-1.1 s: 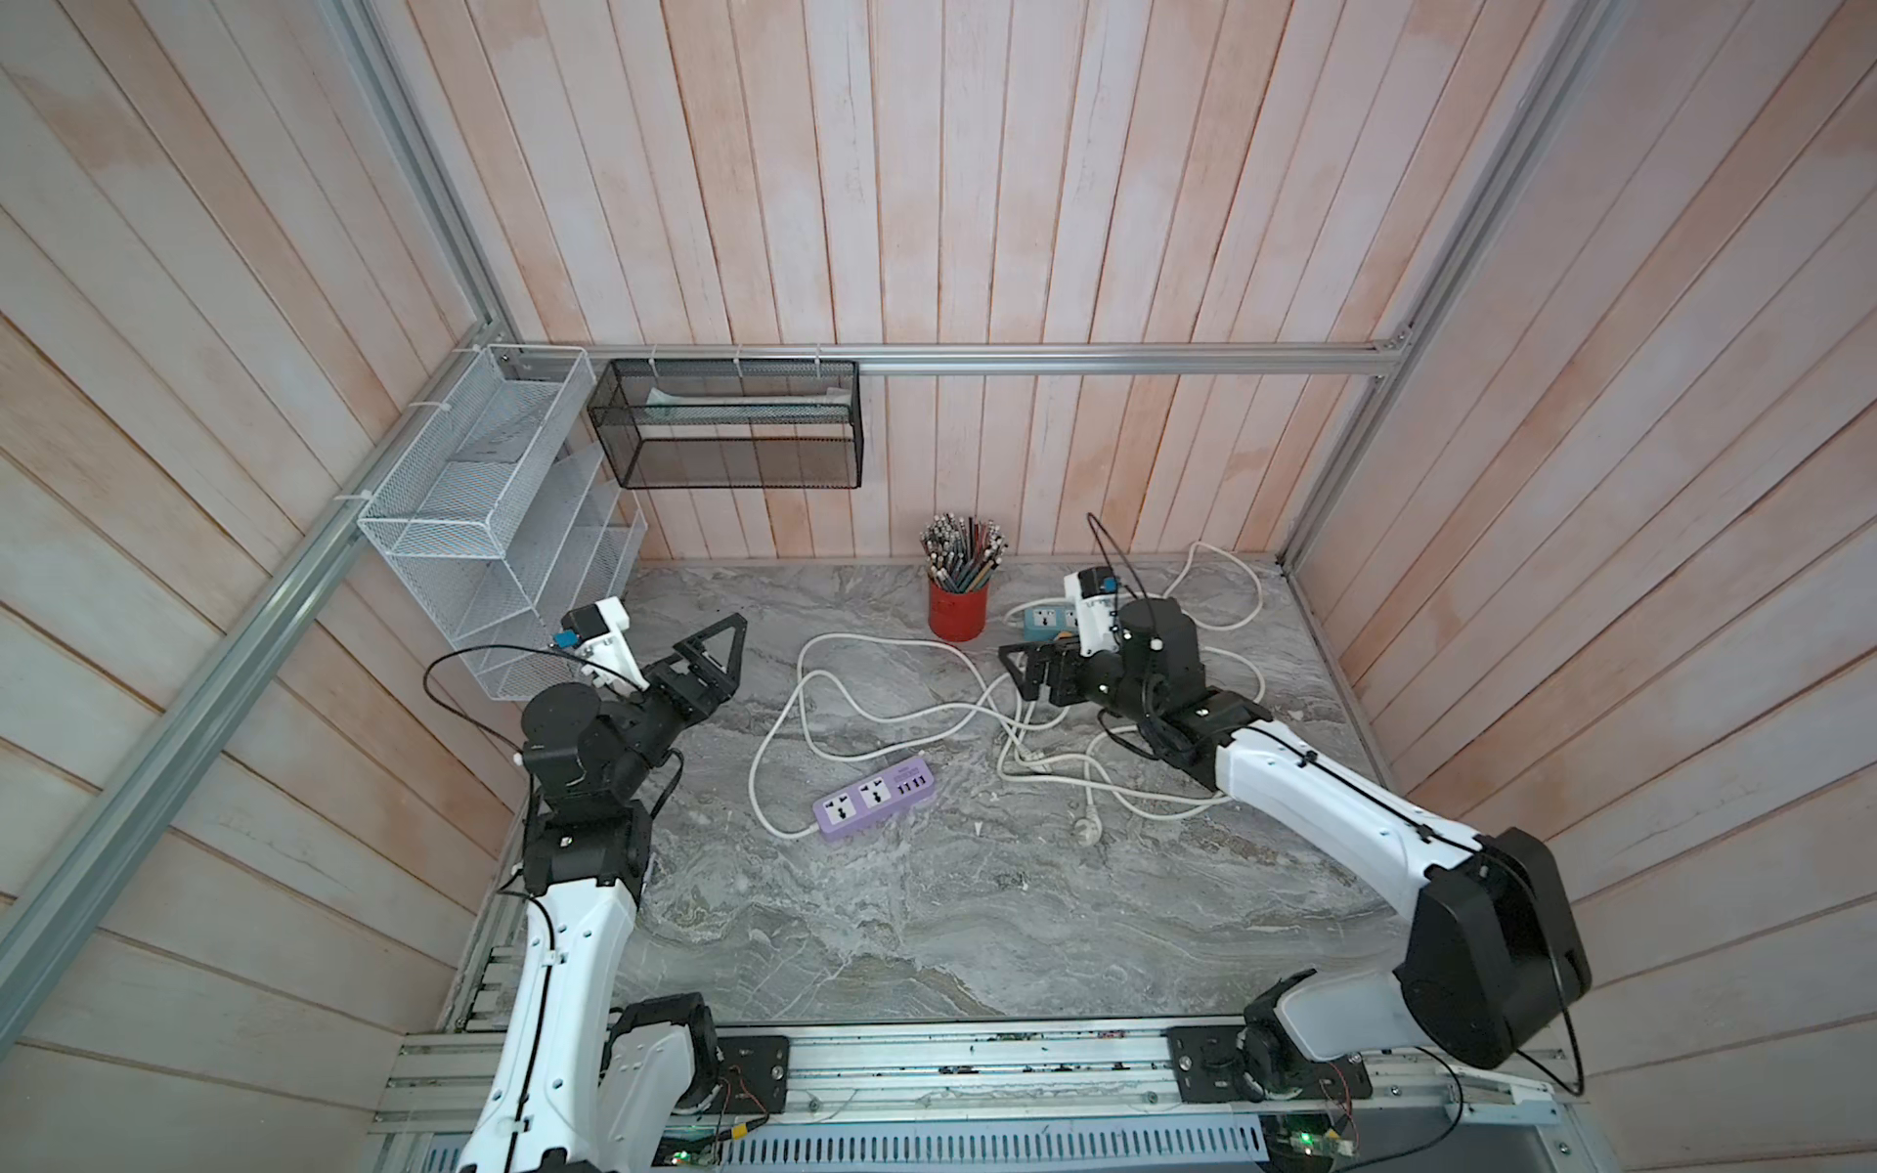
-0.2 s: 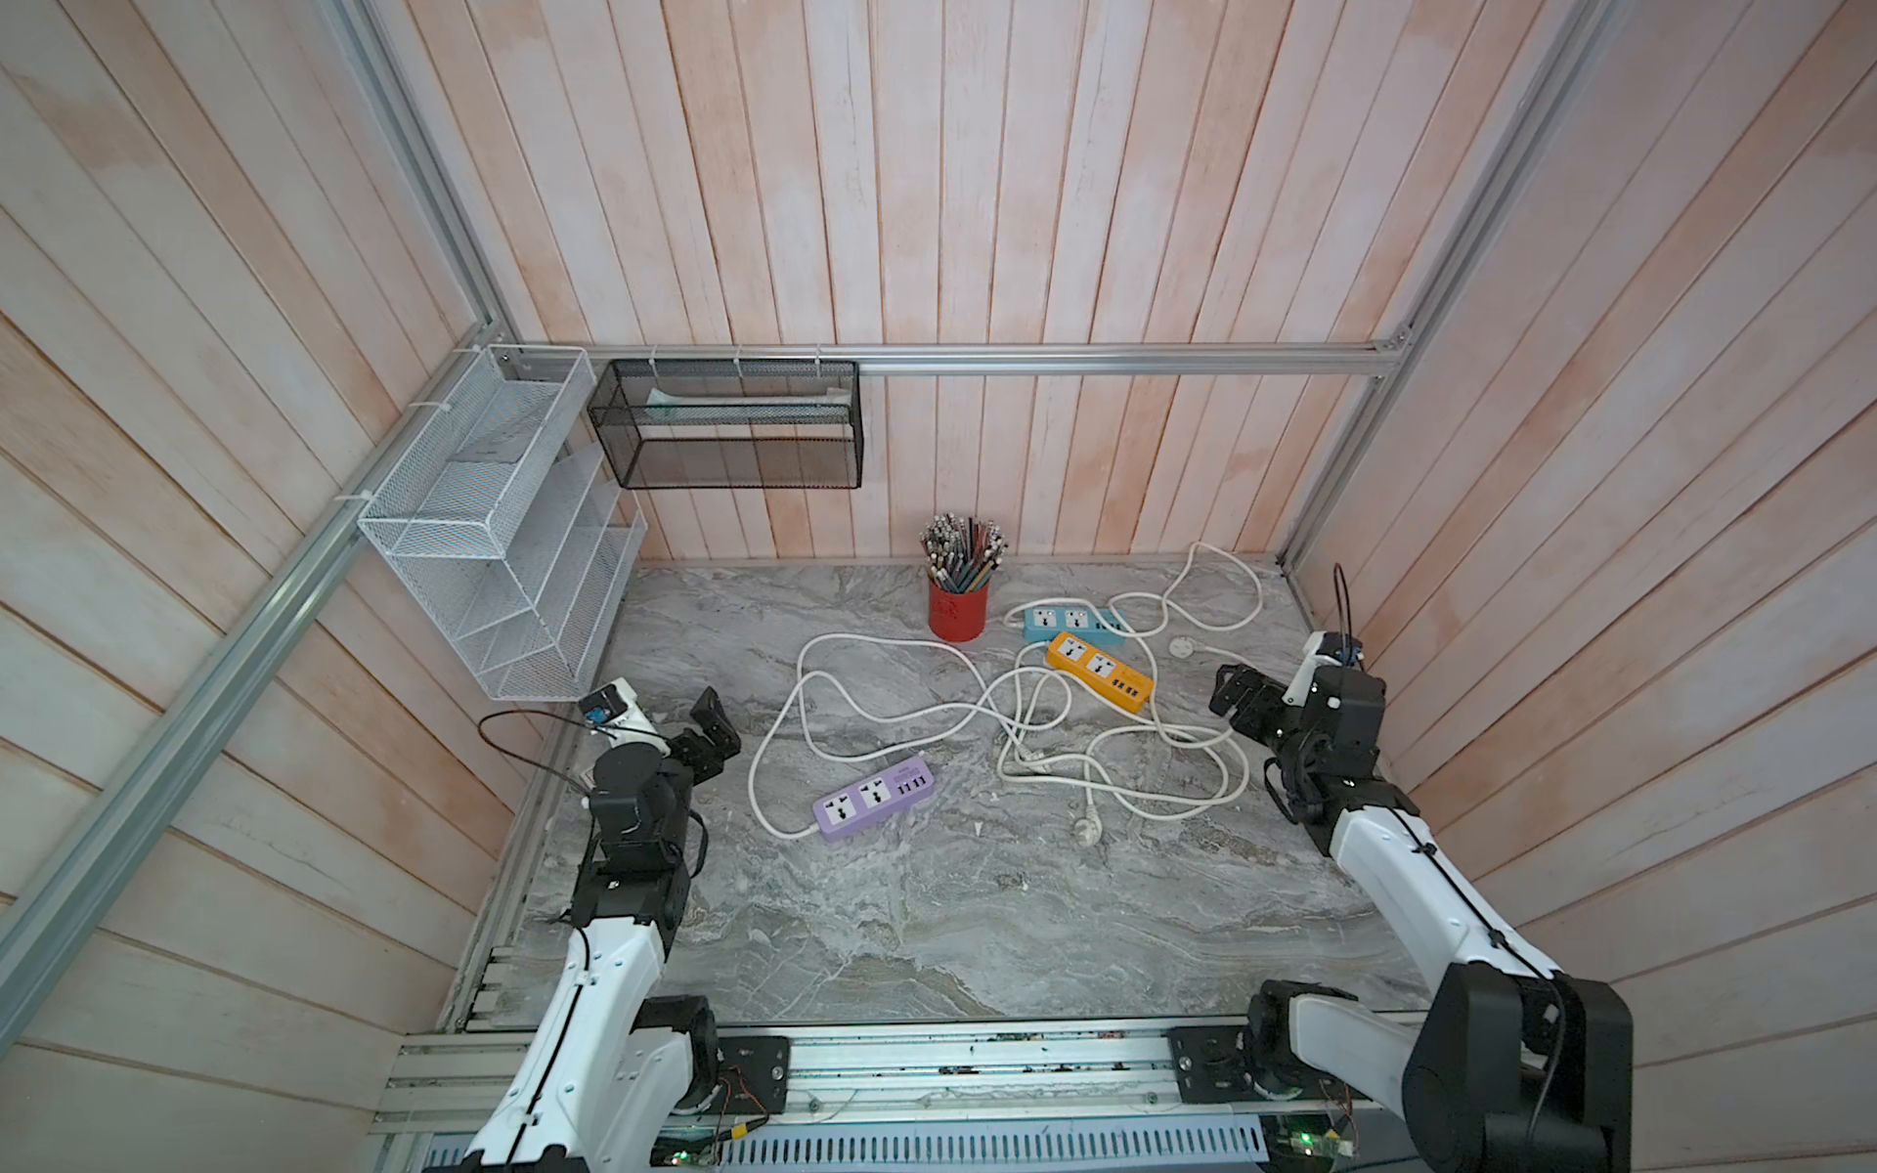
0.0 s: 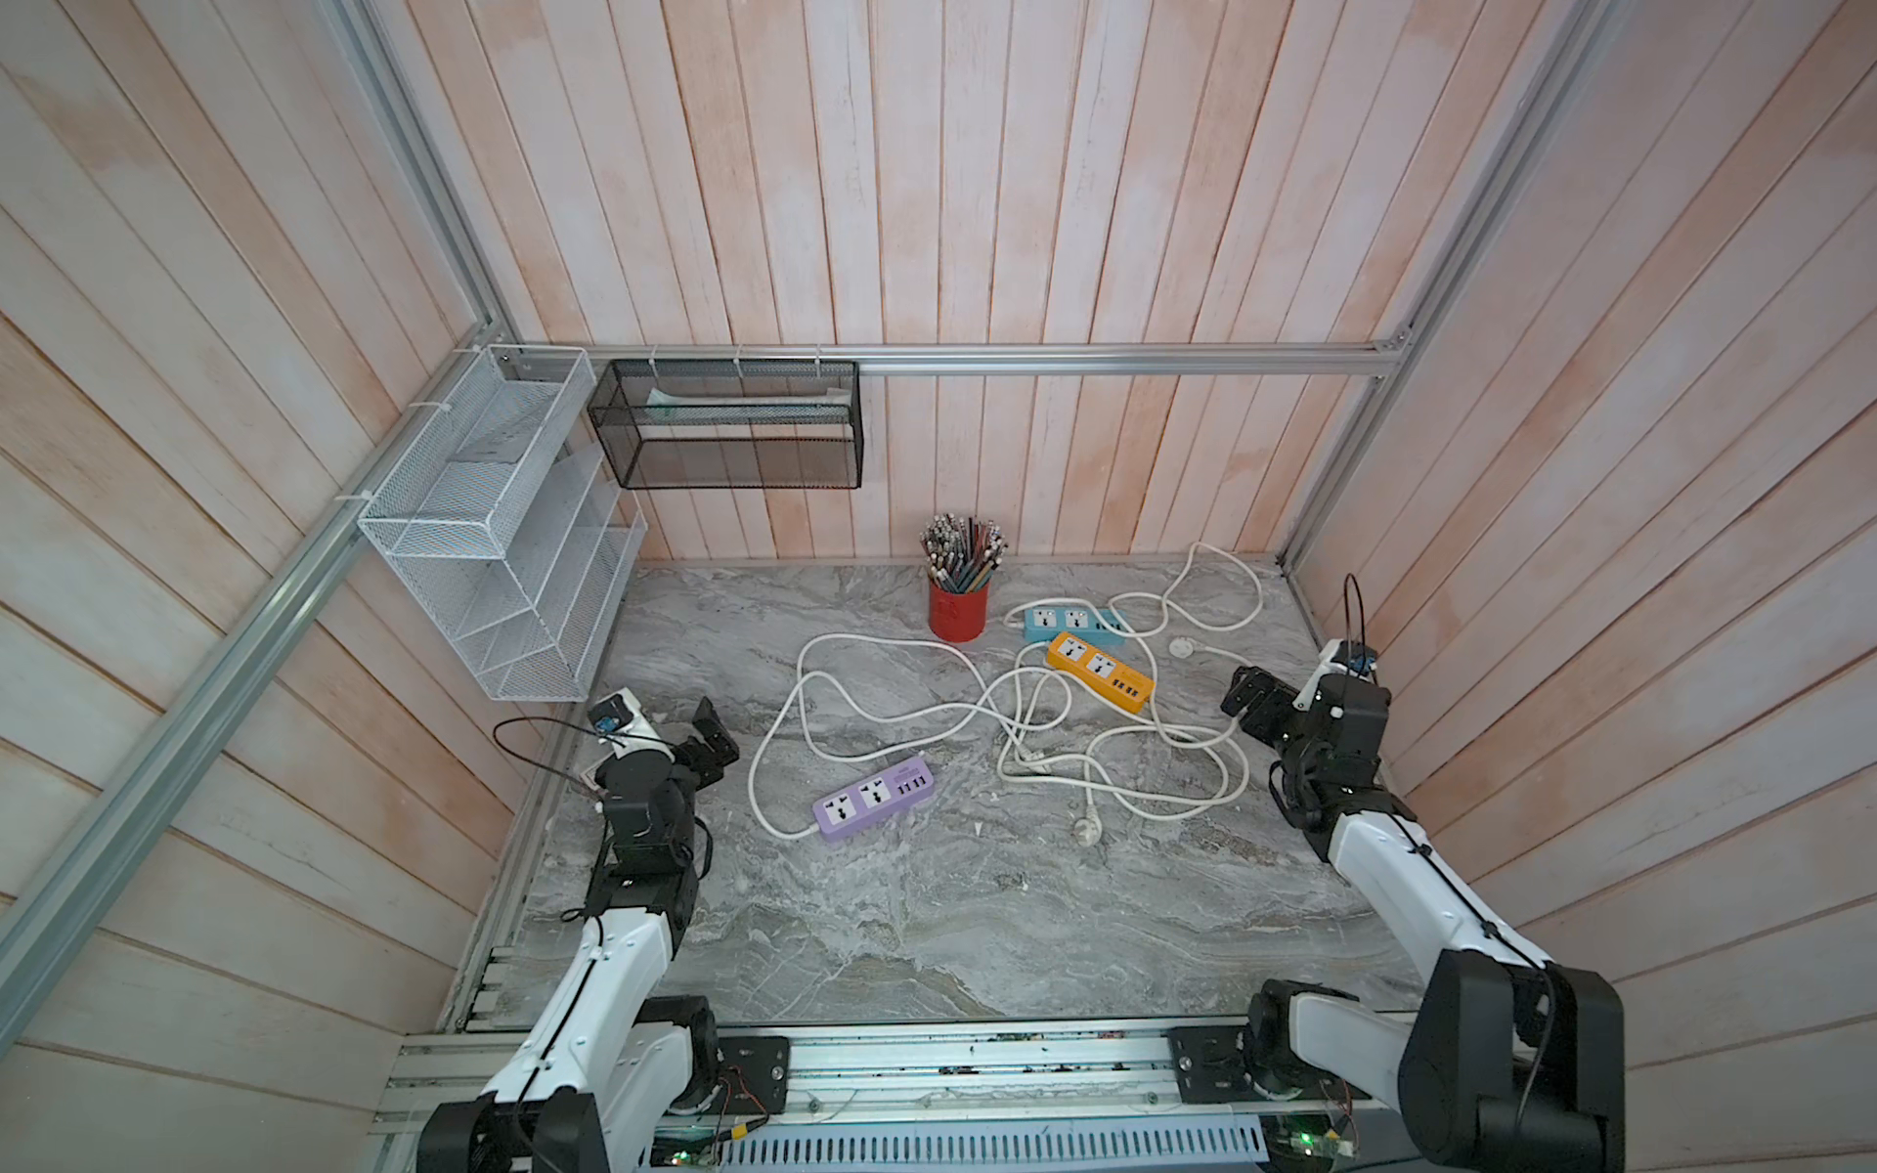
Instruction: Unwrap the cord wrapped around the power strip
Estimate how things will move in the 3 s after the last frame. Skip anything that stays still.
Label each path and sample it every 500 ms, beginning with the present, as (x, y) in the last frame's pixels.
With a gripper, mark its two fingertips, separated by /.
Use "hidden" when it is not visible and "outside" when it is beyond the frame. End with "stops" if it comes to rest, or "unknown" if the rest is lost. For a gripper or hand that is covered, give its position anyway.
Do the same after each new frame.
robot's left gripper: (638, 737)/(707, 703) (638, 746)/(709, 715) (641, 739)/(714, 713) (648, 721)/(721, 699) (680, 717)/(754, 707) (681, 710)/(753, 702) (695, 708)/(765, 708)
robot's right gripper: (1241, 672)/(1303, 708) (1260, 694)/(1322, 735) (1268, 712)/(1335, 752) (1235, 694)/(1306, 721) (1217, 692)/(1291, 711) (1192, 718)/(1264, 725) (1197, 708)/(1268, 715)

